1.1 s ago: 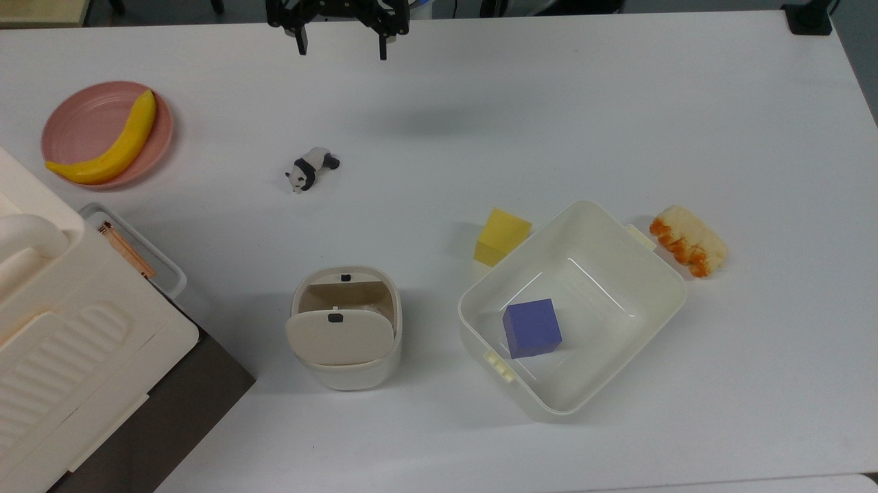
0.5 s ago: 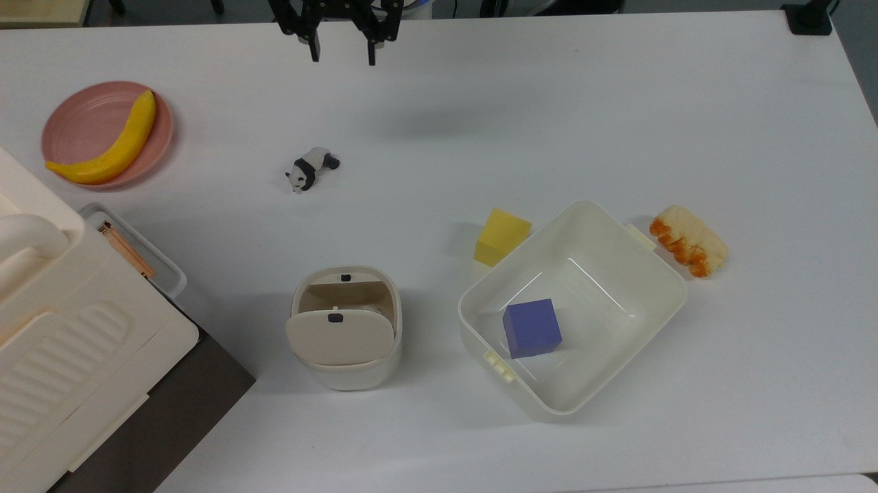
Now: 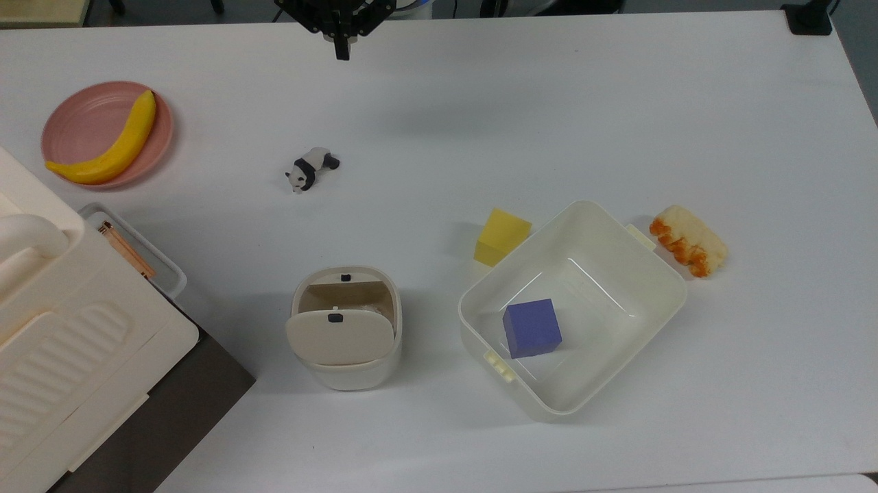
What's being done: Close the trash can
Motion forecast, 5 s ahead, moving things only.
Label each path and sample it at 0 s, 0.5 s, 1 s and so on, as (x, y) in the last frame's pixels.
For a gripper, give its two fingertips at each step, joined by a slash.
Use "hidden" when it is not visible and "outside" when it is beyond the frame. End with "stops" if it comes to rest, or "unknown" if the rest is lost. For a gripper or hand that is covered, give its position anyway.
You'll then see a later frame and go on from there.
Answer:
white trash can lid: (340, 337) (340, 337) (340, 337) (340, 337) (340, 334) (341, 324) (343, 315) stops
gripper: (345, 57)/(346, 57) (338, 93)/(339, 93) (330, 199)/(331, 199) (328, 292)/(329, 292) (334, 322)/(335, 322) (330, 308)/(331, 308) (336, 269)/(336, 268) (340, 273)/(341, 273) (340, 274)/(341, 274) (340, 277)/(341, 277) (340, 294)/(341, 294)

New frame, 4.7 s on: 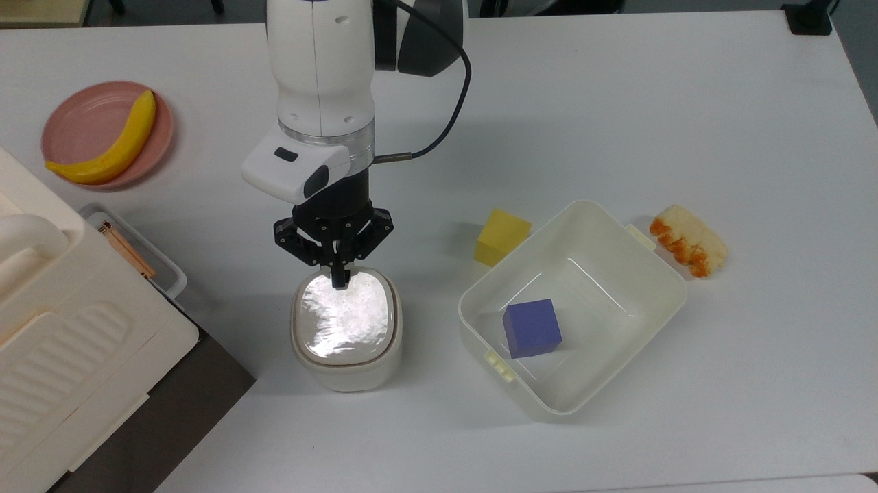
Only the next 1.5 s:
gripper: (339, 284)/(339, 284) (343, 297)/(343, 296) (344, 285)/(345, 285) (343, 183)/(344, 183)

